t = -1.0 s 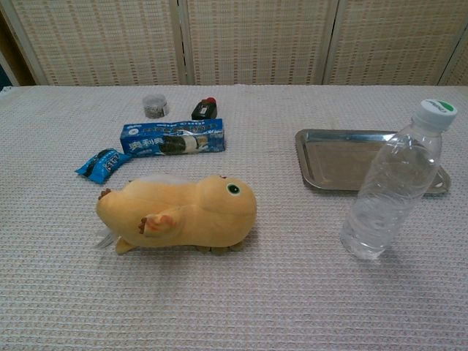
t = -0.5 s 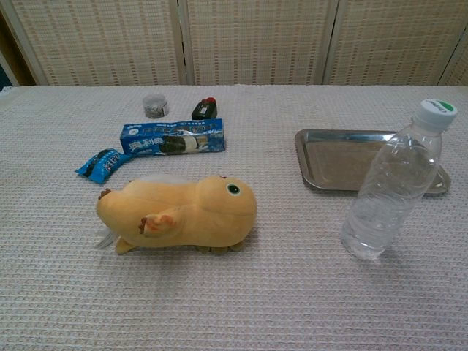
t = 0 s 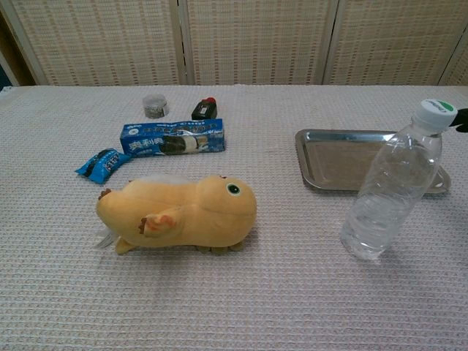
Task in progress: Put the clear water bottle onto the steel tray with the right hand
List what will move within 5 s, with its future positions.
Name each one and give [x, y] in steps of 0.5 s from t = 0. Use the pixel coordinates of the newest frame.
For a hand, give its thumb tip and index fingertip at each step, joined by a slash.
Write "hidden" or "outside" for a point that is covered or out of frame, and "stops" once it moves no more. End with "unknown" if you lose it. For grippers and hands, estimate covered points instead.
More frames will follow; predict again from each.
clear water bottle: [394, 185] [385, 184] [387, 153] [412, 89] [414, 76] [393, 87] [409, 81] [412, 92] [399, 82] [409, 85] [405, 90]
right robot hand: [467, 201]/[446, 117] [393, 216]/[347, 135] [376, 182]/[357, 142] [392, 124]/[383, 78] [399, 105]/[403, 49] [385, 100]/[366, 67] [389, 108]/[382, 66] [396, 127]/[404, 64] [397, 89]/[378, 59] [389, 117]/[374, 76] [386, 120]/[373, 81]

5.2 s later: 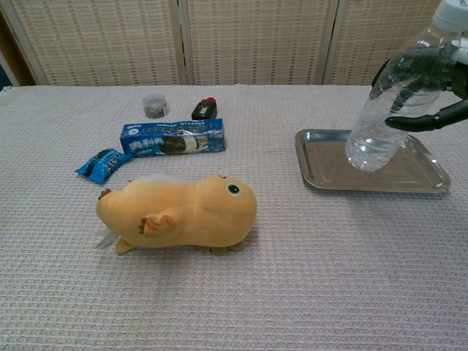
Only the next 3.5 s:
clear water bottle: [404, 92] [392, 46] [403, 65] [412, 84] [404, 101] [396, 115] [403, 119] [413, 121]
right robot hand: [385, 121]/[372, 83] [386, 65]/[366, 28] [388, 87]/[374, 52] [393, 108]/[385, 76] [388, 120]/[381, 92] [387, 129]/[380, 80] [409, 134]/[396, 67] outside

